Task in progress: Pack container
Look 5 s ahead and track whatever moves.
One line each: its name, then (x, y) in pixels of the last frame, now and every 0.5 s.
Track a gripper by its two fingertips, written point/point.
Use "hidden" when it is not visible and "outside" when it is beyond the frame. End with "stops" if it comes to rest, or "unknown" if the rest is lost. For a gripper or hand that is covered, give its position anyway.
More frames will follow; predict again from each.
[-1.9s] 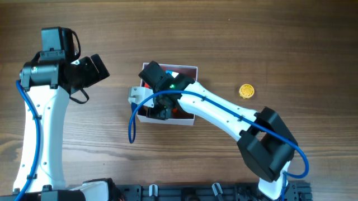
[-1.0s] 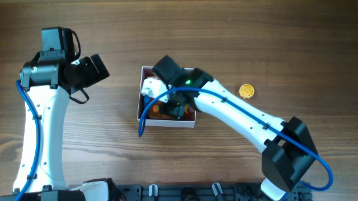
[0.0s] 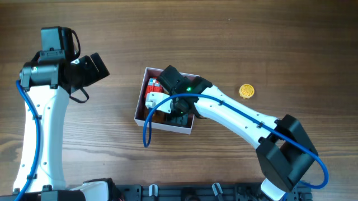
robot's right gripper: (167, 123)/(169, 110) (168, 115)/(168, 115) (178, 108)/(178, 108) (174, 113)/(174, 113) (190, 75)/(210, 61) (229, 78)/(255, 83) (238, 83)/(262, 90) (242, 91)/(256, 96) (243, 92)/(254, 95) (211, 72)/(223, 67) (179, 110)/(186, 101)

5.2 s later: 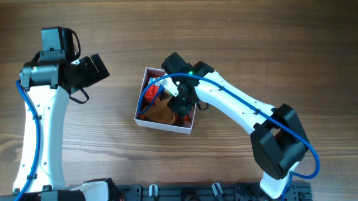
white square box: (167, 100) (168, 99) (169, 98) (169, 97) (174, 92) stops
multicolored puzzle cube: (172, 85) (172, 84) (172, 83) (172, 82) (172, 78) stops
yellow and blue toy duck: (183, 103) (184, 101) (185, 99) (185, 98) (187, 90) stops
brown plush toy: (159, 112) (161, 110) (162, 109) (163, 108) (168, 103) stops
round yellow lattice toy: hidden hidden hidden (190, 97) (192, 89) stops
robot's left gripper: (74, 84)/(102, 70) (74, 84)/(102, 70) (74, 84)/(102, 70) (74, 84)/(102, 70) (74, 84)/(102, 70) (93, 70)/(124, 63) (97, 81)/(128, 78) (82, 120)/(115, 118) (85, 132)/(117, 129) stops
robot's right gripper: (176, 112)/(187, 97) (179, 87)/(179, 87) (186, 80)/(186, 80) (186, 72)/(186, 72) (191, 71)/(191, 71) (223, 43)/(254, 39) (244, 57)/(277, 56) (256, 110)/(286, 112) (256, 109)/(285, 113) (242, 111)/(272, 103) (241, 108)/(271, 100)

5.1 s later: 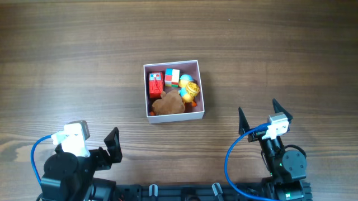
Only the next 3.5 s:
robot's left gripper: (85, 132)/(117, 129) (85, 132)/(117, 129) (84, 132)/(117, 129) (77, 135)/(107, 128) (87, 103)/(118, 103) (93, 106)/(123, 107) stops

